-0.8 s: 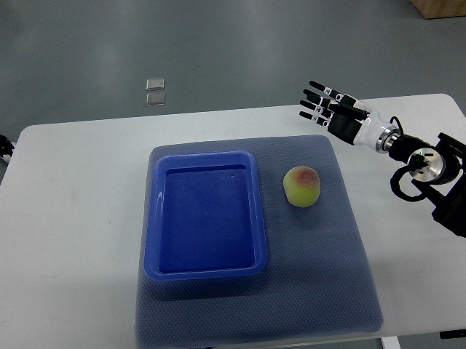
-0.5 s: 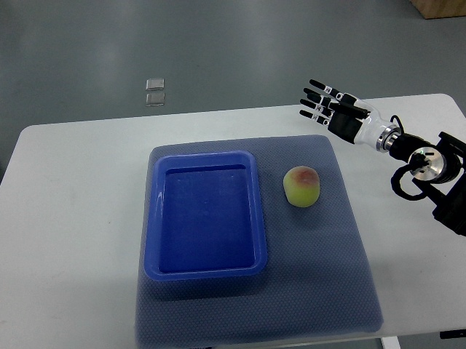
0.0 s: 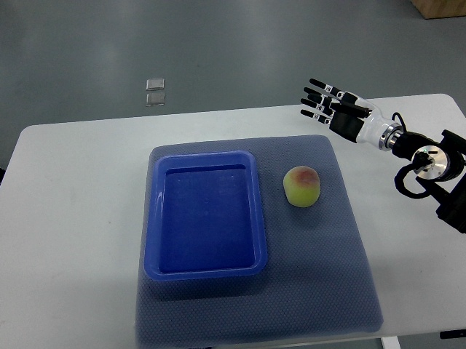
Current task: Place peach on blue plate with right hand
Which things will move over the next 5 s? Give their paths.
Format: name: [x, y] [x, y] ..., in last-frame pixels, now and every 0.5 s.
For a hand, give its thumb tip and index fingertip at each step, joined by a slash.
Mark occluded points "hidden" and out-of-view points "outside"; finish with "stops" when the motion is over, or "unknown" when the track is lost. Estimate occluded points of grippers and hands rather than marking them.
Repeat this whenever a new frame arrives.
yellow-red peach: [301, 187] [301, 187] [301, 187] [301, 187] [301, 187] [301, 187] [299, 185] [275, 180] [236, 180] [225, 195] [223, 203]
black and white robot hand: [369, 113]/[310, 81] [375, 114]/[309, 87] [380, 116]/[309, 97] [315, 148]/[303, 109] [311, 174]/[293, 134] [307, 200]/[284, 159] [303, 202]/[281, 166] [279, 197]/[257, 163] [241, 199]/[216, 163] [229, 213]/[206, 178] [231, 210]/[204, 169]

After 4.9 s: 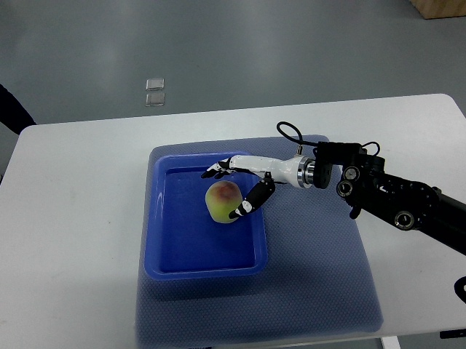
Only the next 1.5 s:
black and white robot hand: [230, 216]/[202, 176] [237, 187]/[216, 141] [308, 143]/[259, 109] [361, 125]/[297, 97]

